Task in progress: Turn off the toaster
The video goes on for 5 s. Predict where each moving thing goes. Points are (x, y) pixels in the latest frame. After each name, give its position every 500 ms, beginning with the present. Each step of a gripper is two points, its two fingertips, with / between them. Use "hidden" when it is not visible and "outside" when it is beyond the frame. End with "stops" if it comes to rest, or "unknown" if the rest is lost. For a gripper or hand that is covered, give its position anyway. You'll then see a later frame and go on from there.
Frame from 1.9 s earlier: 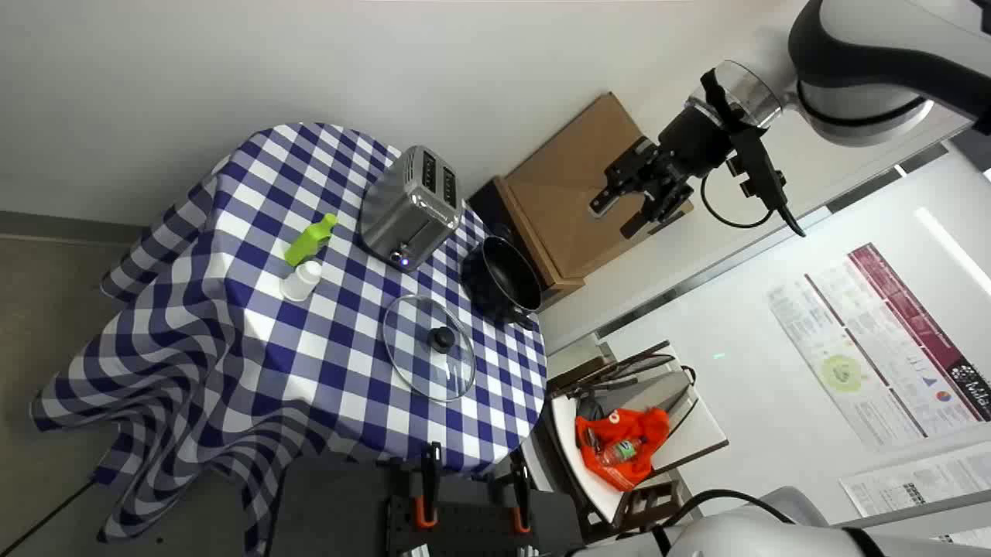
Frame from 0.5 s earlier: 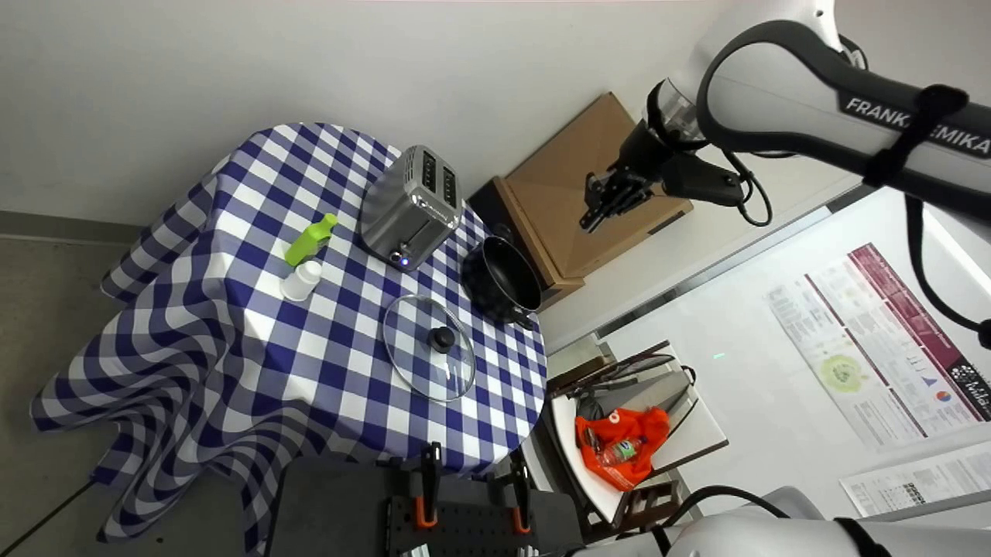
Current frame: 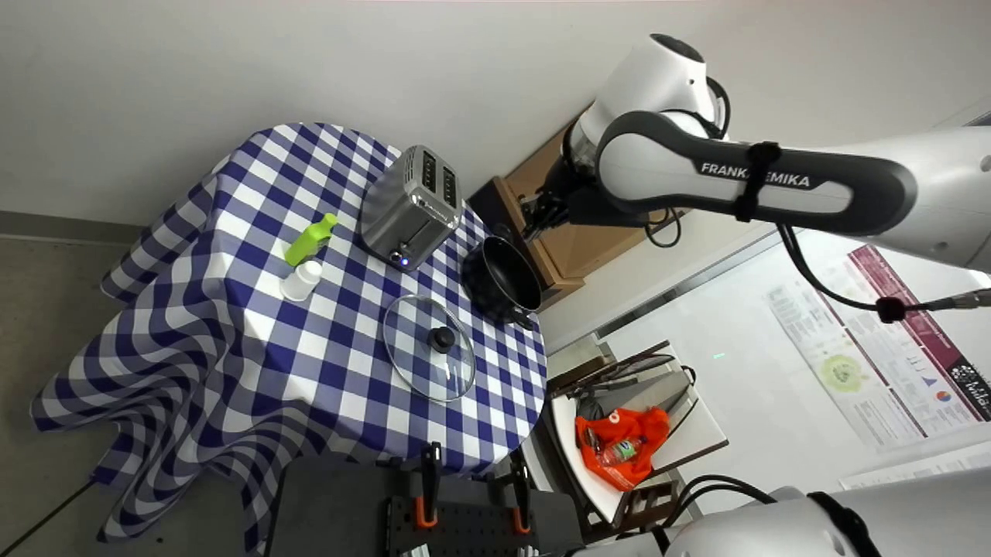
gripper: (527, 237)/(526, 237) (482, 256)/(482, 256) (462, 261)/(461, 261) (430, 260)/(430, 260) (410, 273)/(409, 273) stops

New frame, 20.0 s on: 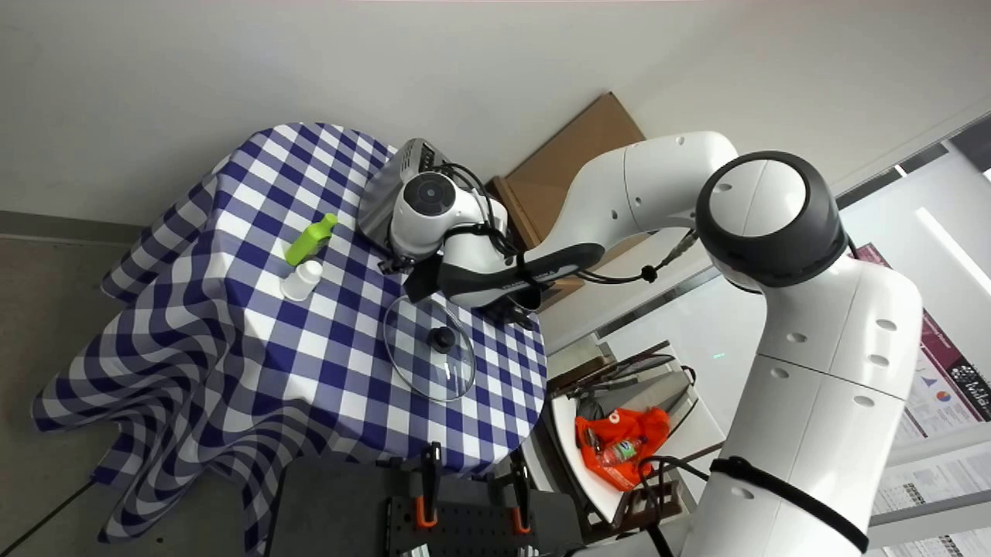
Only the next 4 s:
gripper: (403, 268)/(402, 269) (401, 261)/(400, 261) (394, 250)/(394, 250) (390, 257)/(390, 257) (432, 255)/(432, 255) (466, 239)/(465, 238) (546, 275)/(543, 273) (596, 296)/(570, 283) (603, 263)/(567, 239)

